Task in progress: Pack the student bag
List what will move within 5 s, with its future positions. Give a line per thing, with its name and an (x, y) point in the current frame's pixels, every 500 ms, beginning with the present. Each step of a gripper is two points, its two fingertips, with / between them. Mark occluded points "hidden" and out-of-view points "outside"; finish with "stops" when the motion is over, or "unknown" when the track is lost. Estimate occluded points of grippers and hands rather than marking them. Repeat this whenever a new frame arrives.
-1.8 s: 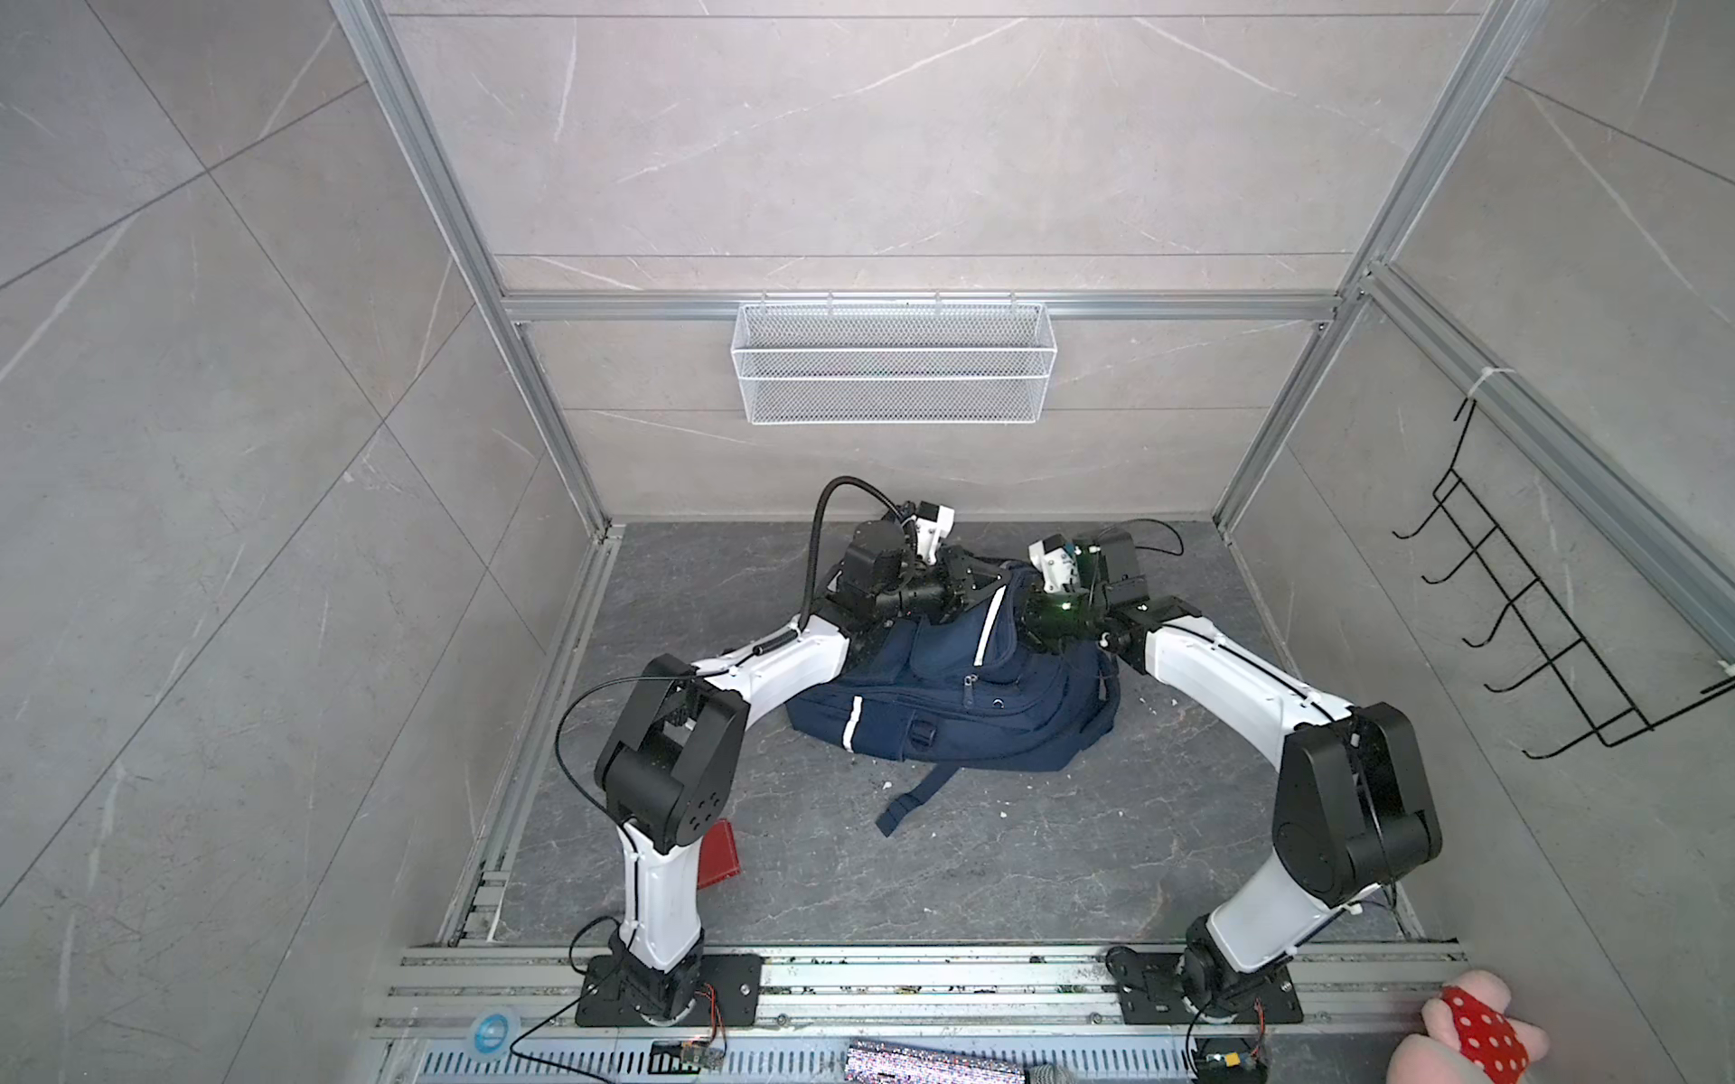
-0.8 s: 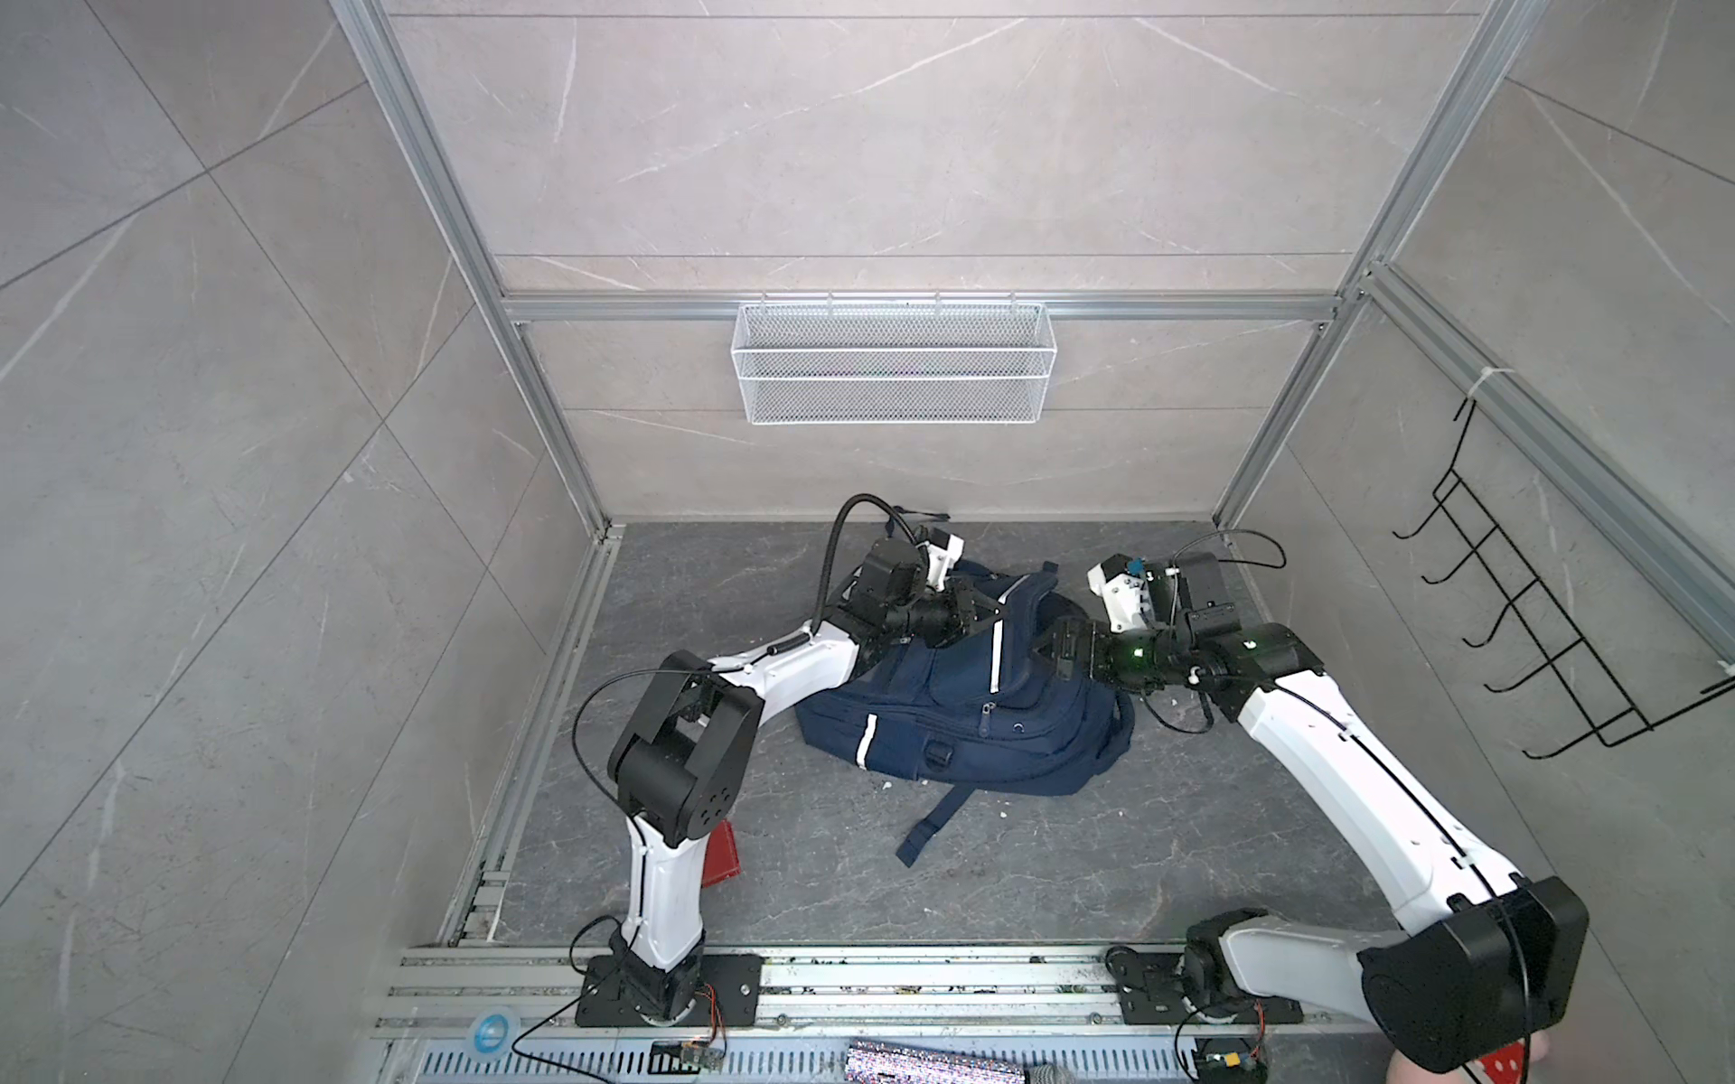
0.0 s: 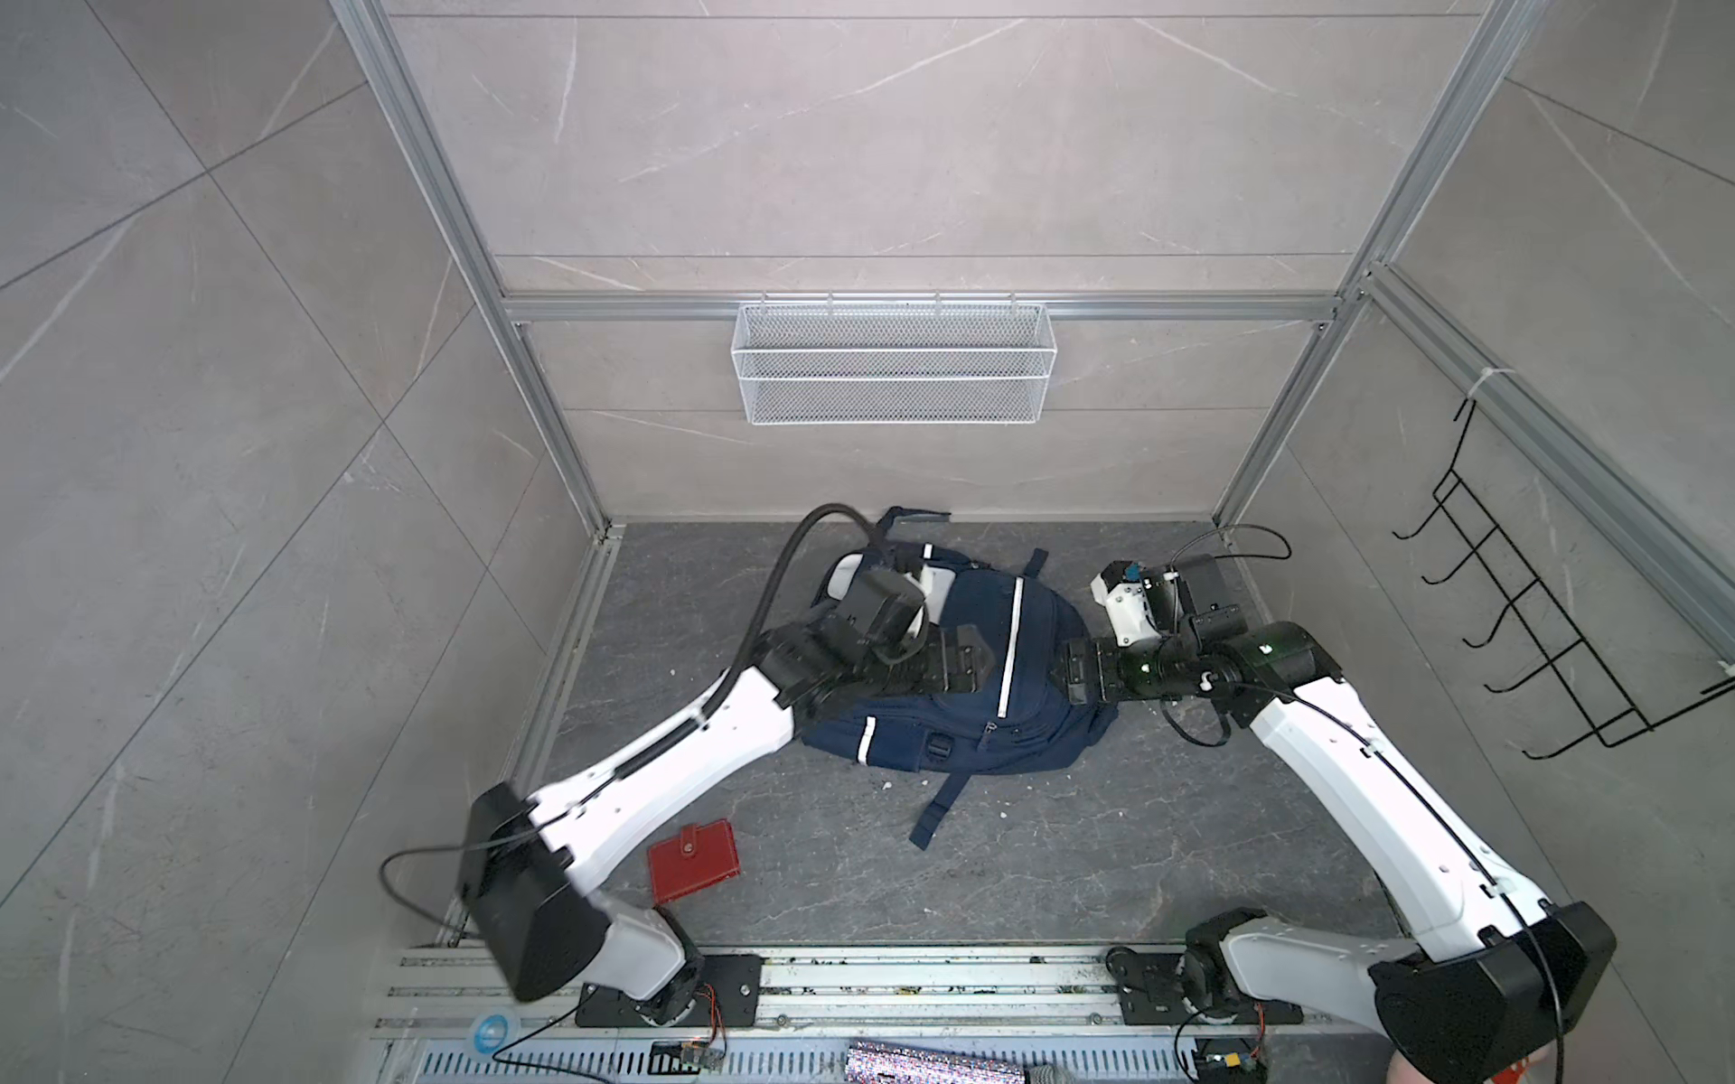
red wallet: (691, 862) (691, 862) hidden hidden hidden hidden hidden hidden hidden (860, 605) (946, 628)
robot's left gripper: (922, 665)/(989, 657) (730, 830)/(801, 782) (711, 901)/(747, 839) (724, 882)/(738, 844) (733, 854)/(733, 853) (694, 885)/(715, 819) (684, 888)/(697, 836) (691, 852)/(692, 850) (742, 693)/(743, 691) (850, 635)/(851, 635) (936, 648)/(937, 648)
robot's right gripper: (1049, 673)/(1115, 669) (1029, 692)/(1092, 675) (1012, 699)/(1072, 672) (1007, 692)/(1067, 664) (1009, 682)/(1070, 653) (1009, 683)/(1070, 653) (1005, 685)/(1066, 654) (1002, 683)/(1062, 653) (995, 650)/(1056, 635) (940, 614)/(975, 639) (914, 606)/(943, 632)

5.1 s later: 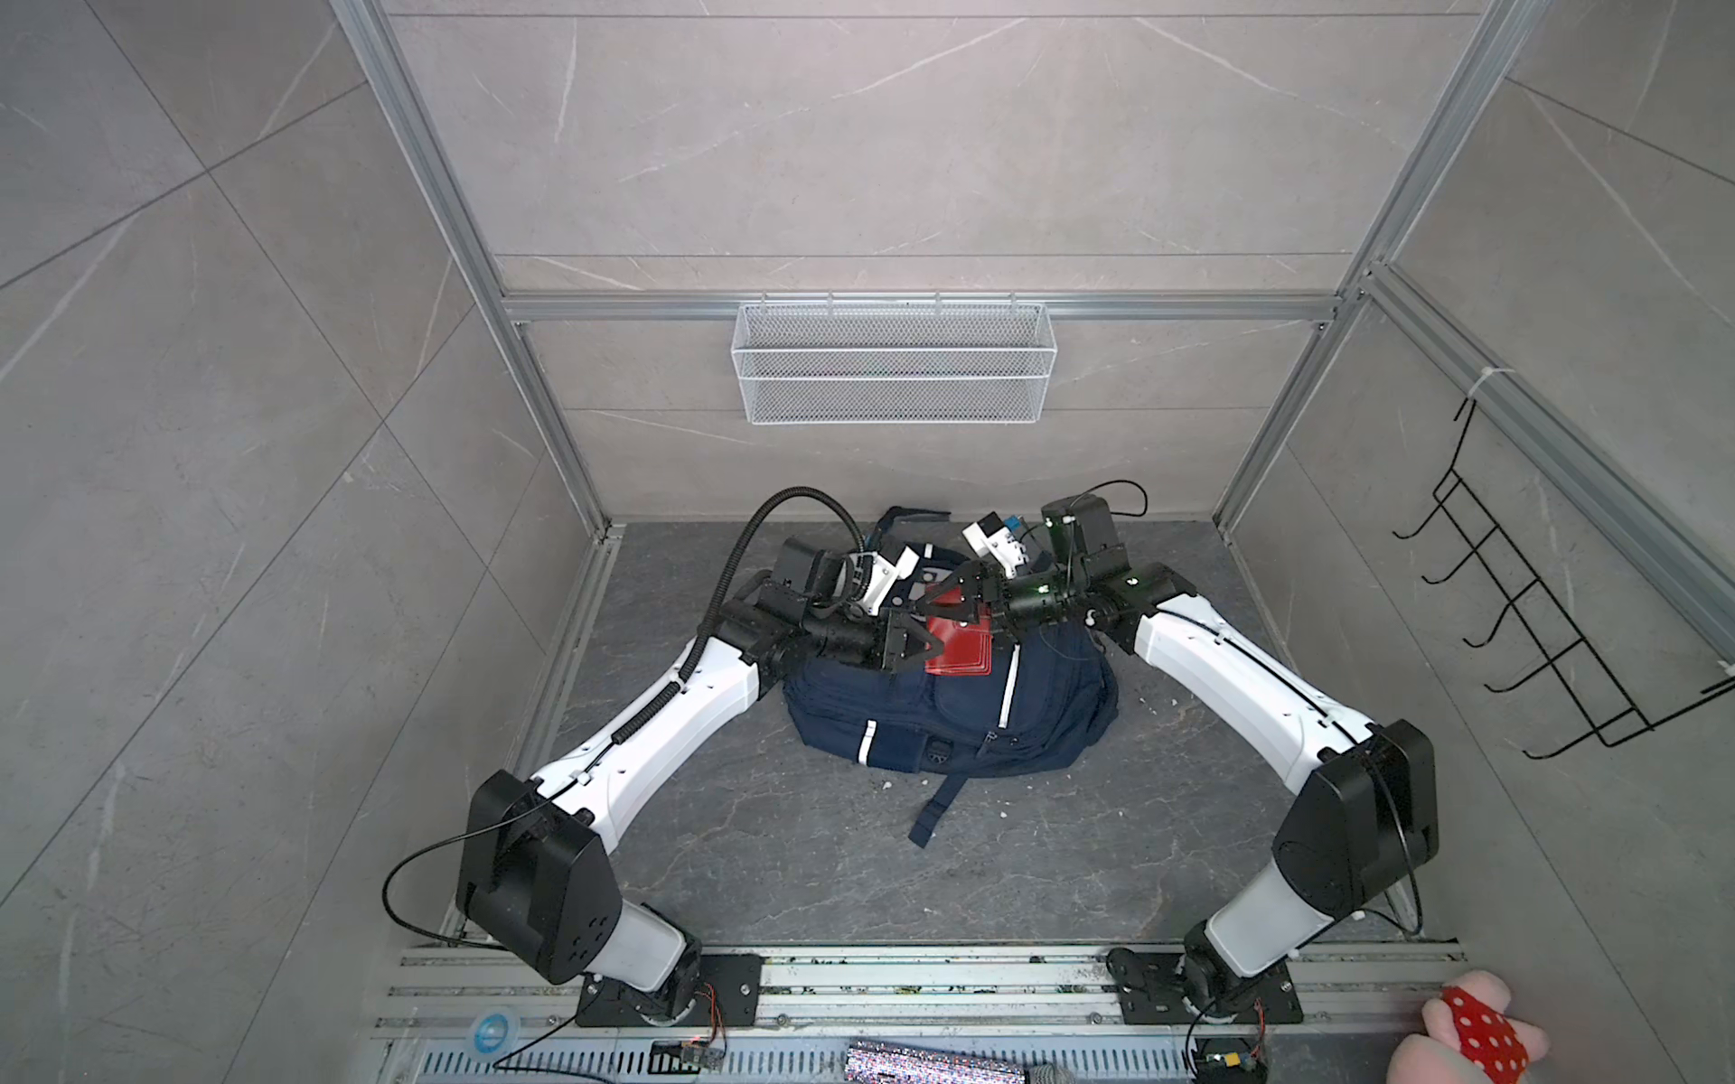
red wallet: (957, 631) (954, 629) (987, 633) (1098, 640) (1103, 653) (1084, 652) (1048, 649) (1011, 650) hidden hidden hidden
robot's left gripper: (938, 648)/(940, 649) (937, 653)/(938, 653) (930, 653)/(950, 654) (978, 638)/(1018, 640) (1020, 650)/(1037, 650) (1024, 663)/(1025, 663) (981, 628)/(981, 628) (993, 613)/(993, 612) (994, 608)/(995, 607) (986, 596)/(987, 596) (965, 620)/(994, 605)
robot's right gripper: (916, 607)/(941, 630) (945, 628)/(966, 644) (969, 637)/(972, 639) (1096, 645)/(1102, 648) (1101, 660)/(1108, 663) (1093, 670)/(1100, 673) (1025, 652)/(1029, 653) (978, 654)/(982, 656) (978, 645)/(1004, 657) (1024, 642)/(1065, 647) (1029, 677)/(1073, 673)

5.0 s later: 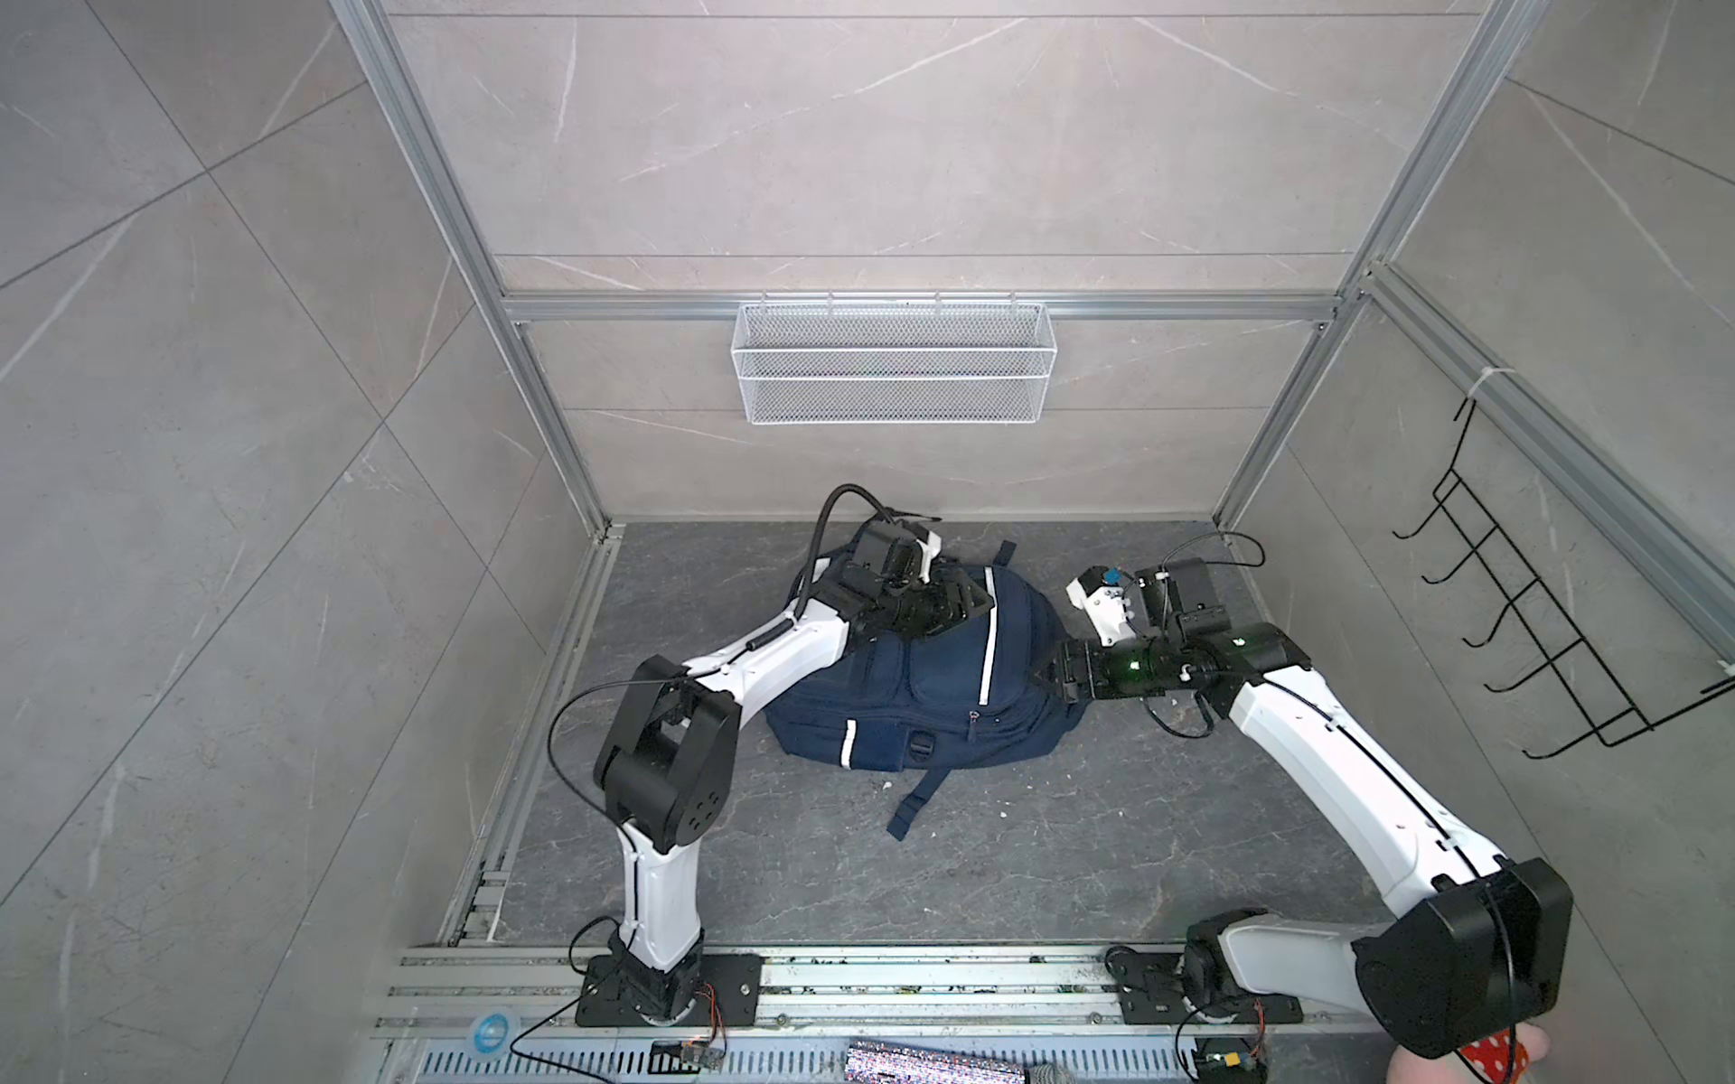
navy blue backpack: (924, 667) (926, 659) (930, 661) (935, 661) (928, 664) (906, 672) (894, 680) (887, 686) (905, 687) stops
robot's left gripper: (965, 620)/(994, 604) (897, 689)/(935, 667) (933, 690)/(947, 682) (947, 685)/(949, 684) (943, 682)/(945, 680) (912, 678)/(914, 678) (863, 698)/(910, 683) (887, 750)/(919, 725) (915, 727)/(917, 725) (906, 722)/(908, 720) (868, 698)/(870, 697)
robot's right gripper: (1029, 677)/(1073, 673) (990, 725)/(1033, 710) (980, 750)/(1015, 739) (984, 748)/(1006, 742) (1006, 740)/(1010, 738) (1015, 719)/(1020, 718) (996, 741)/(1000, 738) (966, 758)/(969, 755) (966, 766)/(969, 763) (997, 763)/(1001, 760) (1012, 711)/(1017, 709)

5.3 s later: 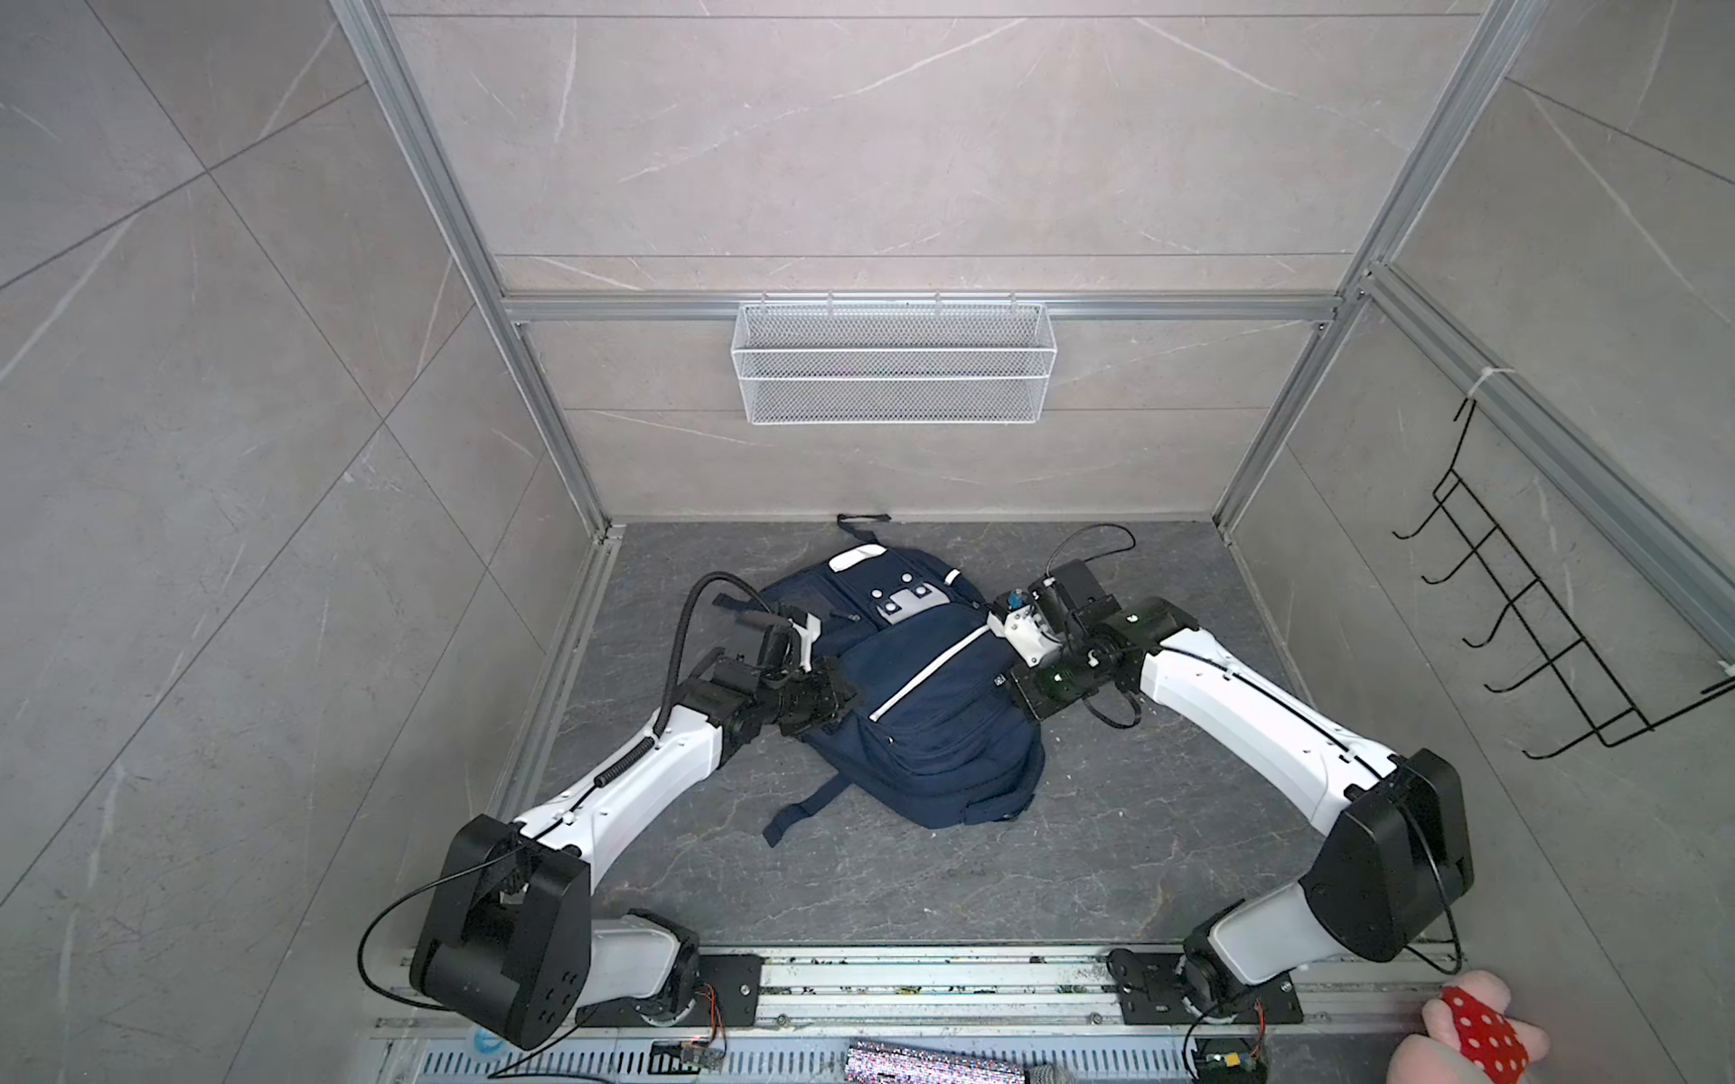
robot's left gripper: (855, 694)/(857, 693) (808, 675)/(818, 669) (798, 715)/(845, 682) (836, 754)/(865, 716) (844, 733)/(845, 732) (841, 718)/(842, 716) (838, 716)/(839, 715) (829, 717)/(850, 702) (772, 700)/(832, 681) (677, 716)/(749, 698) (641, 754)/(710, 738)
robot's right gripper: (1017, 700)/(1021, 697) (997, 705)/(1001, 702) (955, 741)/(958, 737) (913, 774)/(915, 770) (918, 779)/(920, 775) (948, 740)/(951, 737) (969, 706)/(973, 704) (970, 693)/(984, 684) (1009, 653)/(1076, 629) (1158, 650)/(1242, 672) (1177, 697)/(1258, 721)

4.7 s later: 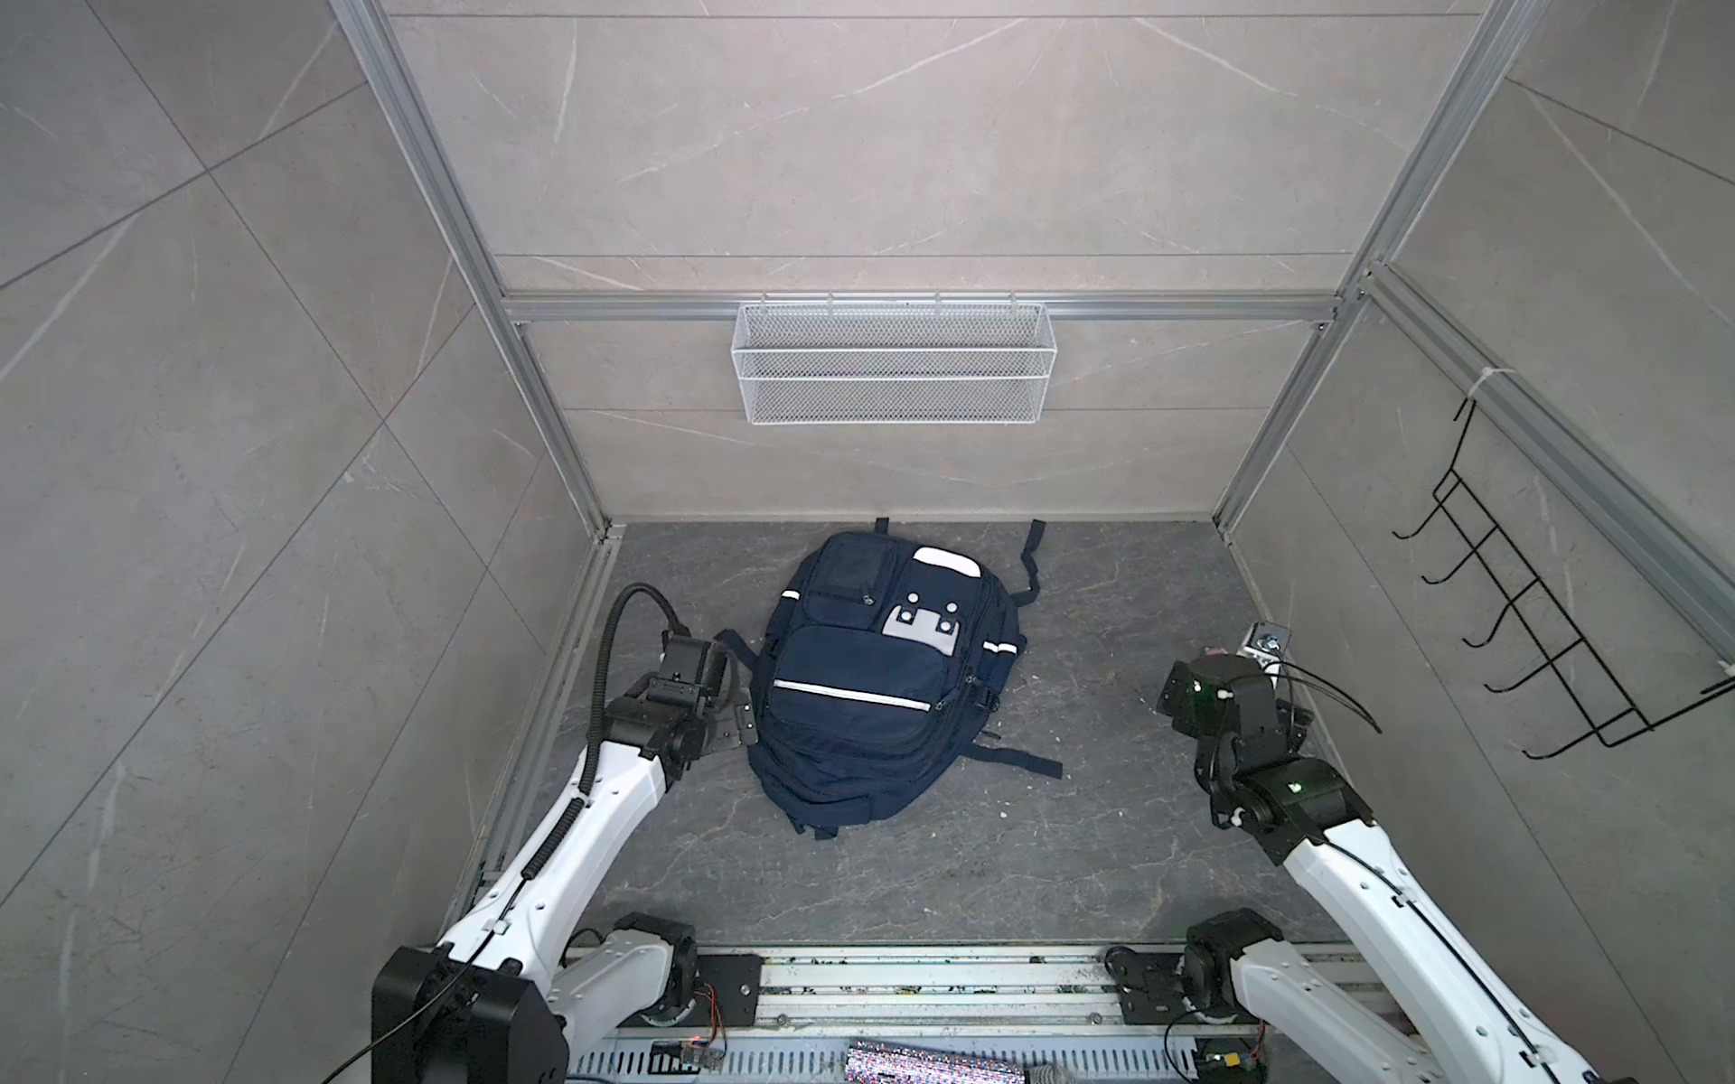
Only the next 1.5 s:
robot's left gripper: (666, 733)/(737, 716) (625, 736)/(697, 719) (634, 729)/(703, 716) (654, 697)/(719, 689)
robot's right gripper: (1190, 669)/(1274, 701) (1154, 703)/(1230, 721) (1144, 666)/(1212, 688) (1115, 665)/(1181, 676)

